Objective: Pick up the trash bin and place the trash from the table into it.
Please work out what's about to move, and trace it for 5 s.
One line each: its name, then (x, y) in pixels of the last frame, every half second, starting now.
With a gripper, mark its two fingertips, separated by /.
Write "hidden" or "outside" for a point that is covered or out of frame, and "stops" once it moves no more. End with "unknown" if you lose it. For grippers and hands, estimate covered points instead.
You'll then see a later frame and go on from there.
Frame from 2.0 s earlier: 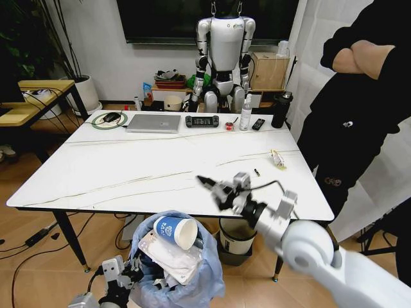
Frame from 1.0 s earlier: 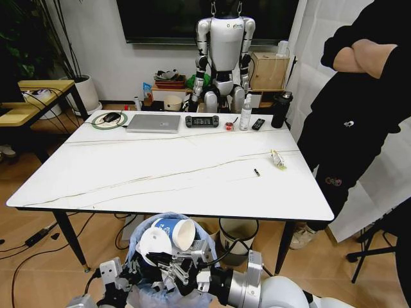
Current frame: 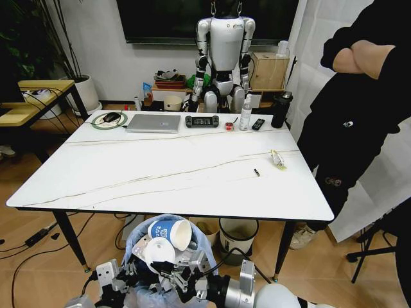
white plastic cup lid: (159, 255) (153, 263) (154, 265) (153, 264) (153, 263) (152, 262) (152, 262) (152, 262) (151, 262) (148, 267) (147, 272)
small black battery: (257, 173) (257, 173) (257, 173) (257, 173) (257, 173) (257, 173) (256, 173) (245, 166) (200, 167) (160, 198) (148, 229)
robot's right gripper: (155, 266)/(155, 266) (161, 257)/(151, 271) (200, 189)/(179, 204) (253, 164)/(234, 167) (259, 168)/(241, 171) (262, 172)/(247, 174) (258, 176)/(253, 177) (252, 176)/(252, 176) (208, 160)/(207, 160) (152, 214)/(152, 215) (150, 232)/(150, 232)

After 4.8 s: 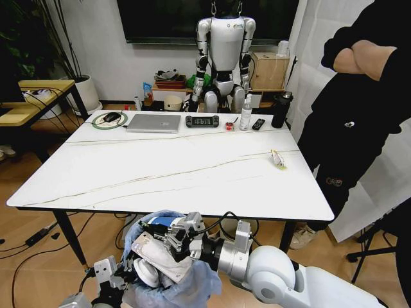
small black battery: (145, 225) (151, 234) (162, 247) (167, 252) (169, 253) (170, 251) (170, 251) (170, 250) (170, 250) hidden hidden
yellow and white wrapper: (278, 159) (278, 159) (278, 159) (278, 159) (278, 159) (278, 159) (278, 159) (276, 157) (239, 149) (179, 181) (133, 231)
robot's left gripper: (133, 249)/(133, 249) (133, 250)/(134, 250) (133, 252)/(133, 252) (133, 259)/(133, 259) (131, 255)/(132, 255) (132, 254)/(132, 253) (131, 253)/(132, 252) stops
robot's right gripper: (148, 229)/(148, 229) (153, 235)/(153, 235) (160, 233)/(153, 242) (183, 185)/(163, 200) (261, 142)/(241, 146) (287, 153)/(268, 155) (286, 160)/(273, 161) (280, 162)/(279, 162) (250, 150)/(250, 150) (152, 192)/(152, 192) (144, 238)/(144, 238)

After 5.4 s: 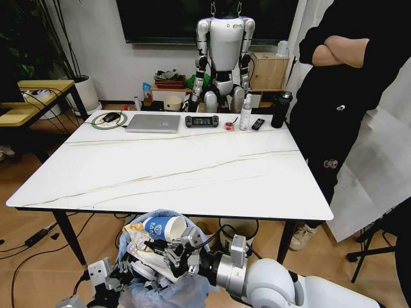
trash bin with blue liner: (168, 261) (168, 261) (169, 262) (171, 263) (171, 266) (167, 269) (166, 269) (166, 270) stops
white plastic cup lid: (143, 269) (143, 269) (145, 270) (147, 271) (148, 273) (146, 276) (145, 277) (145, 279) stops
yellow and white wrapper: (139, 237) (147, 246) (155, 255) (160, 255) (162, 260) (162, 264) (159, 266) stops
blue and white paper cup: (165, 228) (164, 228) (157, 232) (161, 233) (166, 239) (167, 244) (163, 244) (161, 245) (158, 247) stops
white and clear plastic package: (159, 257) (159, 257) (161, 259) (164, 262) (167, 267) (166, 271) (163, 272) (162, 272) stops
robot's left gripper: (128, 251)/(128, 251) (128, 251)/(128, 251) (129, 252)/(130, 252) (134, 251)/(134, 251) (139, 251)/(139, 250) (137, 253)/(137, 253) (134, 253)/(135, 252) (134, 258)/(134, 258) (132, 262)/(132, 262) stops
robot's right gripper: (149, 244)/(149, 244) (158, 240)/(150, 249) (182, 210)/(163, 228) (242, 180)/(221, 190) (317, 209)/(290, 212) (323, 221)/(294, 223) stops

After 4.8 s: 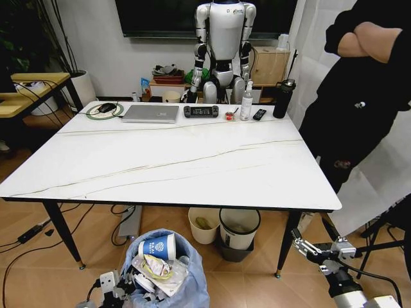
trash bin with blue liner: (165, 273) (164, 273) (164, 274) (162, 276) (160, 277) (159, 278) (157, 279) (155, 279) (153, 279) stops
white plastic cup lid: (145, 282) (145, 282) (144, 282) (143, 284) (142, 285) (141, 284) (140, 285) (138, 286) stops
yellow and white wrapper: (157, 267) (157, 267) (156, 267) (153, 270) (152, 270) (151, 270) (150, 271) (148, 272) stops
blue and white paper cup: (157, 248) (157, 248) (157, 249) (154, 253) (152, 254) (151, 254) (149, 257) (147, 258) (144, 258) stops
white and clear plastic package: (160, 273) (160, 273) (159, 273) (157, 276) (155, 277) (153, 275) (152, 277) (150, 277) (148, 277) stops
robot's left gripper: (132, 264)/(133, 264) (133, 264)/(133, 264) (133, 264)/(133, 264) (131, 270)/(131, 269) (131, 270)/(131, 270) (131, 270)/(131, 270) (129, 274)/(129, 274) (127, 273)/(127, 273) stops

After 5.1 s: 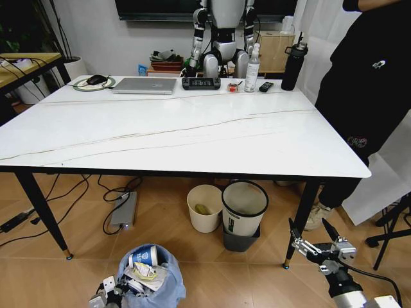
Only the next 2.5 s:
robot's left gripper: (125, 274)/(125, 274) (122, 276)/(127, 273) (115, 279)/(129, 272) (103, 281)/(125, 273) (90, 227)/(120, 228) (90, 227)/(120, 228)

